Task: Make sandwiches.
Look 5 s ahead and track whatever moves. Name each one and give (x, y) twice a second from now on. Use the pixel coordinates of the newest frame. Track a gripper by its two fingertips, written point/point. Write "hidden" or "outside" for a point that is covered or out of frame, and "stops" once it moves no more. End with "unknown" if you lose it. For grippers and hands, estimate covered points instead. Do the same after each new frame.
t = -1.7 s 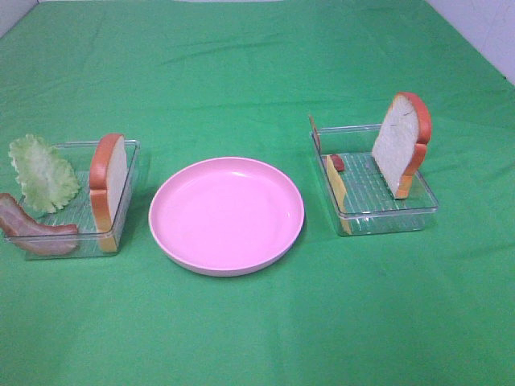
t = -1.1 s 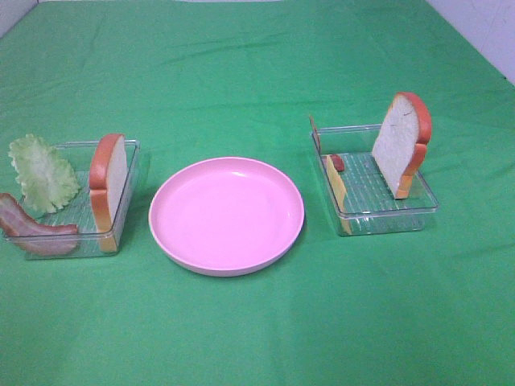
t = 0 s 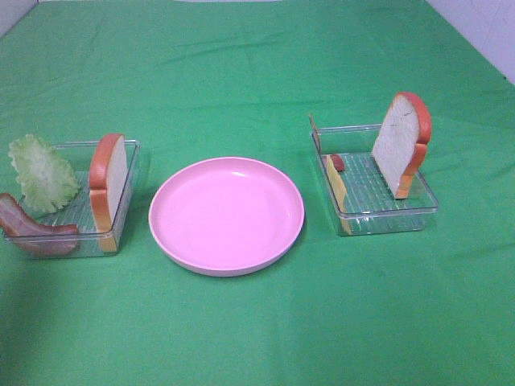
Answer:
bread slice: (109, 191) (109, 191) (109, 191) (109, 191) (109, 191) (109, 191) (106, 193) (103, 195) (97, 176) (134, 142) (198, 141)
left gripper: outside outside (31, 141)/(121, 144) (53, 158)/(138, 165) (60, 171)/(139, 182) (69, 178)/(133, 188) (82, 185)/(116, 191) (89, 185)/(109, 188) (81, 166)/(101, 169) (115, 138)/(133, 137) (176, 145)/(192, 138)

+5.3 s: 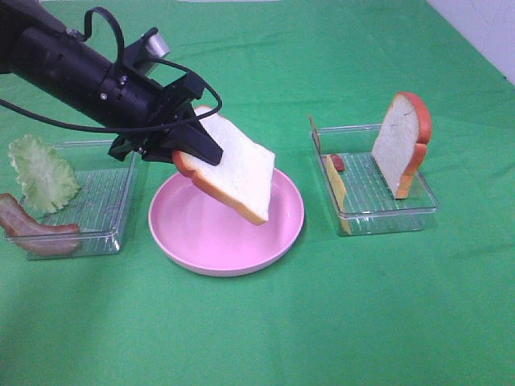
bread slice: (226, 165) (237, 171) (242, 176) (239, 185) (232, 195) (226, 205) (219, 212) stops
left gripper: (204, 174)/(218, 163) (216, 180)/(229, 169) (221, 186)/(234, 174) (215, 195)/(236, 180) (202, 205)/(236, 186) (189, 216)/(237, 192) (112, 190)/(179, 181) outside outside (0, 159)/(53, 159) (3, 165)/(51, 168)

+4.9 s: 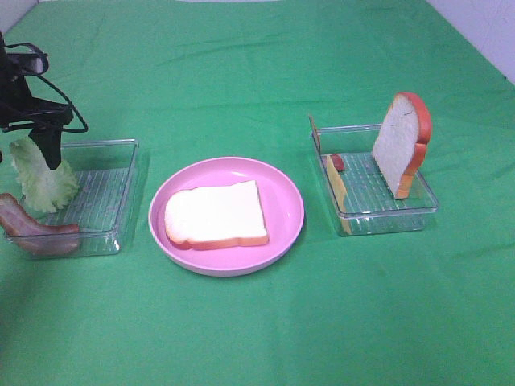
green lettuce leaf: (43, 174) (45, 172) (42, 140) (109, 96) (207, 117) (232, 146) (258, 175) (265, 196) (238, 203) (224, 210) (216, 213)
left gripper: (0, 165)/(54, 169) (23, 161)/(32, 163) (28, 130)/(35, 132) (95, 88)/(103, 89) (194, 108)/(201, 109) (221, 137)/(228, 139) (248, 166)/(254, 168) (253, 188)/(259, 189) (215, 193)/(221, 195) (191, 191)/(213, 198) (154, 154)/(222, 166)

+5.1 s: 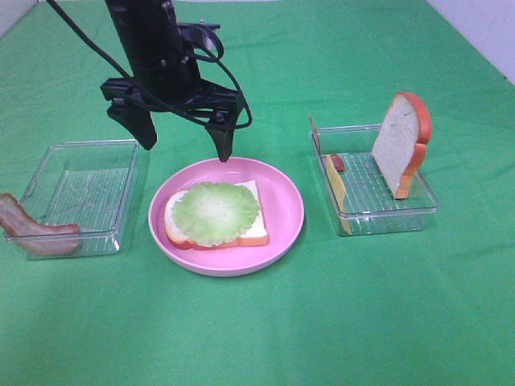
bacon strip: (35, 231) (35, 231) (35, 231) (35, 231) (35, 231) (36, 231) (36, 232) (58, 189) (83, 139) (141, 133) (237, 176)
left gripper: (149, 149)/(224, 162) (35, 129)/(109, 141) (0, 194)/(23, 195) (0, 211)/(43, 213) (2, 220)/(46, 223) (5, 221)/(32, 224) (8, 223)/(19, 225) (29, 180)/(38, 181) (53, 130)/(61, 130) (117, 124)/(124, 124) (225, 169)/(233, 169)

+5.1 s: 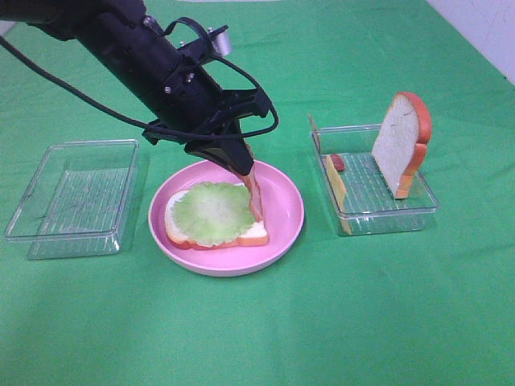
bacon strip: (250, 182) (240, 191) (230, 199) (219, 202) (212, 210) stops
left gripper: (240, 175)/(247, 175) (222, 183)/(229, 183) (205, 189)/(211, 190) (182, 188)/(201, 191) (130, 165)/(204, 175) (24, 95)/(85, 102) (0, 88)/(3, 94) outside outside outside outside

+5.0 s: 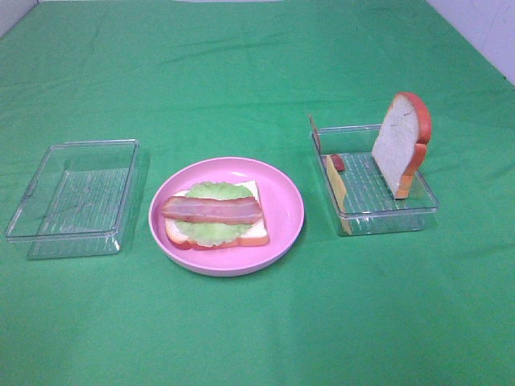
right gripper: outside outside outside (465, 20)/(488, 31) (357, 52)/(408, 63) (285, 81)/(353, 90) (283, 101)/(346, 108) (283, 115)/(341, 120) (289, 127)/(338, 130) (299, 135)/(331, 136) (313, 137)/(319, 138)

